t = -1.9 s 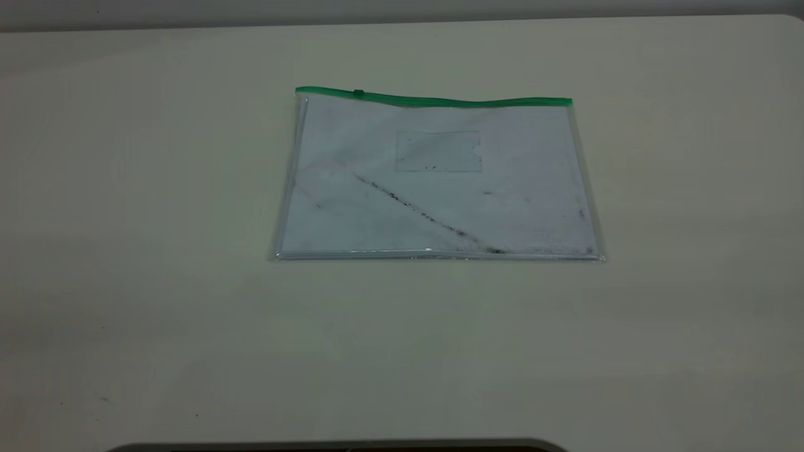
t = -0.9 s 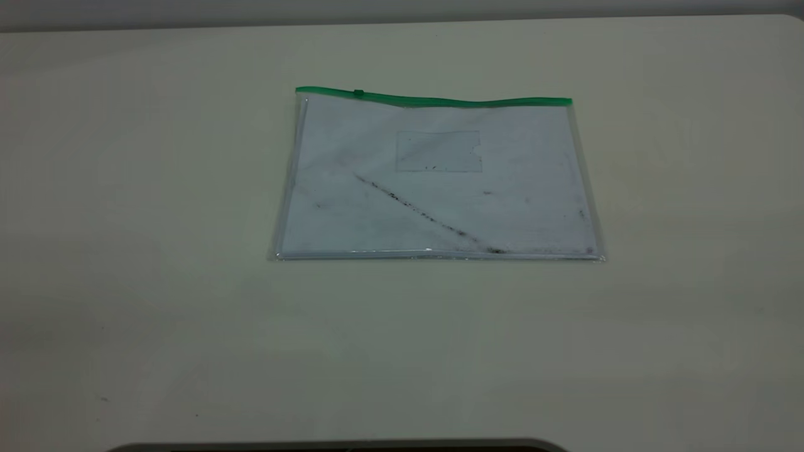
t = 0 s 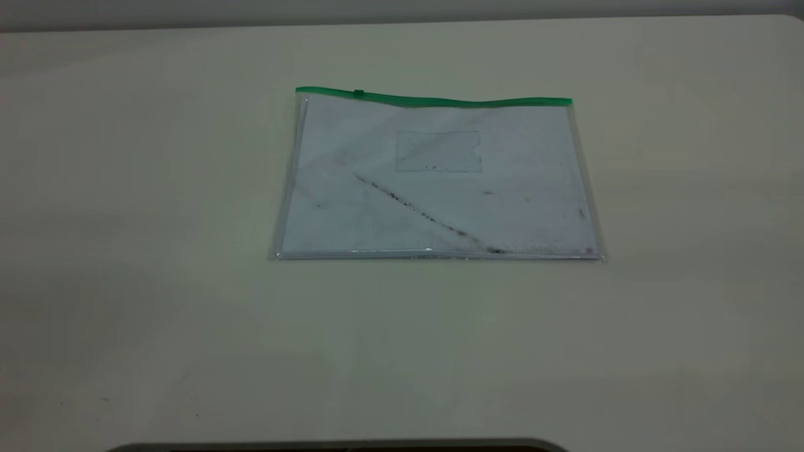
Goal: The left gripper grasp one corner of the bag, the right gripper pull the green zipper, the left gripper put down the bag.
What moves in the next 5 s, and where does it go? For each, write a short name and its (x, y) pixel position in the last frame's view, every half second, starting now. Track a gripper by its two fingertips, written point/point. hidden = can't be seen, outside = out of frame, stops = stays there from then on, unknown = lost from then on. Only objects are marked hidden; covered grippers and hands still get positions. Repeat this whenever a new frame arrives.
clear document bag with green zipper: (437, 177) (437, 177) (437, 177) (437, 177) (437, 177) (434, 175) (426, 170) (415, 170) (393, 192) (394, 208) (405, 216)
robot's left gripper: outside outside (77, 25)/(123, 20) (233, 66)/(260, 58) (292, 97)/(315, 87) (319, 116)/(340, 107) (330, 114)/(333, 113) (343, 67)/(344, 68) (322, 78)/(322, 80) (355, 85)/(354, 88) (357, 85)/(356, 88)
robot's right gripper: outside outside outside outside outside outside outside outside (398, 40)/(415, 22) (368, 49)/(385, 30) (374, 81)/(390, 62)

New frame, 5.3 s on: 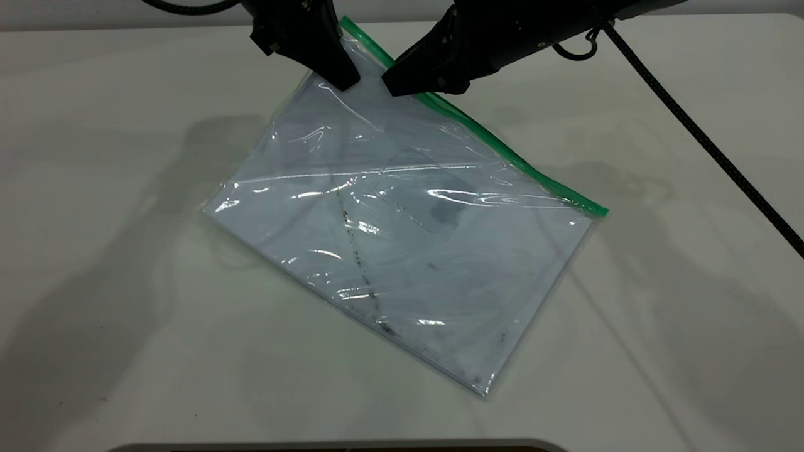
clear document bag with green zipper: (403, 215) (403, 213) (401, 207) (398, 187) (401, 164) (398, 157) (397, 152) (420, 208) (422, 218) stops
robot's left gripper: (356, 83)/(355, 86) (356, 80)/(356, 83) (362, 74)/(362, 76) (360, 51)/(360, 53) (357, 27)/(357, 30) (356, 22)/(357, 24) (353, 25)/(353, 27) (349, 92)/(356, 96) outside outside outside
robot's right gripper: (385, 79)/(397, 65) (392, 73)/(394, 71) (402, 75)/(403, 73) (446, 99)/(447, 98) (523, 131)/(524, 129) (574, 159)/(575, 157) (575, 139)/(579, 134) outside outside outside outside

